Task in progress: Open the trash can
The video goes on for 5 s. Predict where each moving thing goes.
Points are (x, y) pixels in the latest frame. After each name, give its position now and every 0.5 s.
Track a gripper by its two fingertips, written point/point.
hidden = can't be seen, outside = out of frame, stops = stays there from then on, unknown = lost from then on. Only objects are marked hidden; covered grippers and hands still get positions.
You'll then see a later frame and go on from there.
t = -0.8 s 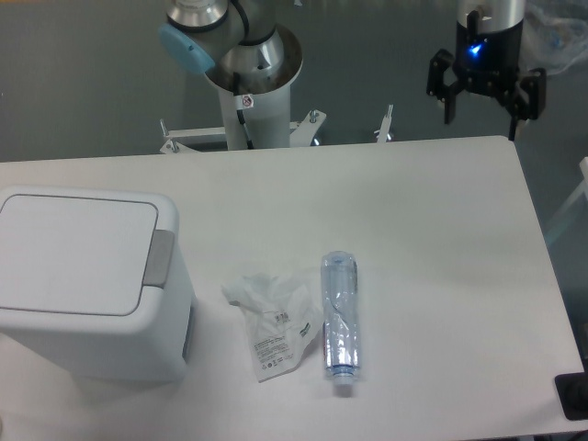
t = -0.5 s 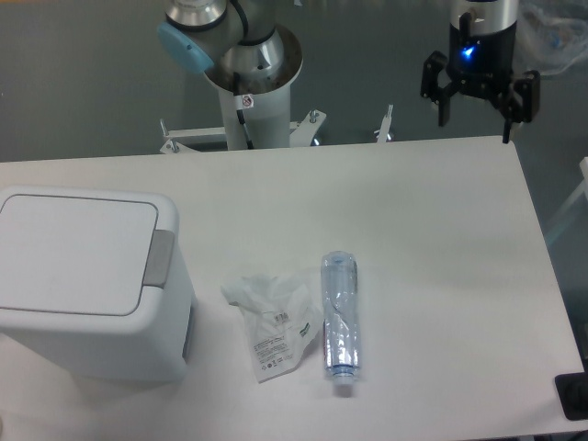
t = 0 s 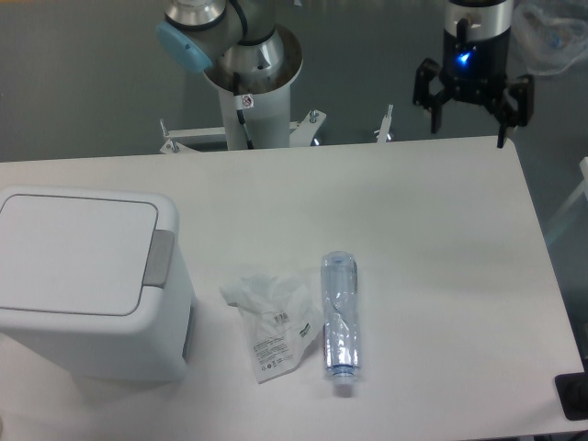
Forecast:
gripper: (499, 149)/(436, 137) (477, 171)/(410, 167) (404, 208)/(334, 212) (310, 251)/(236, 251) (266, 268)/(191, 265) (269, 273)/(191, 270) (269, 275)/(192, 272) (264, 279)/(187, 277) (250, 281)/(177, 279) (242, 283)/(170, 280) (242, 283)/(171, 280)

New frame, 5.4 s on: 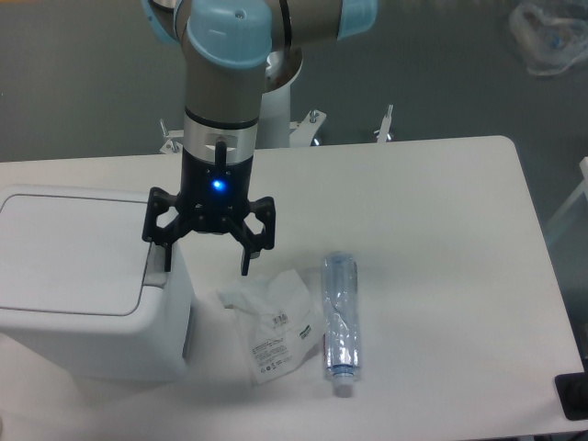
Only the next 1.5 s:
white trash can lid: (73, 255) (41, 235) (7, 230) (7, 230)
gripper: (242, 283)/(171, 280) (242, 284)/(171, 281) (243, 268)/(163, 264) (429, 220)/(352, 231)

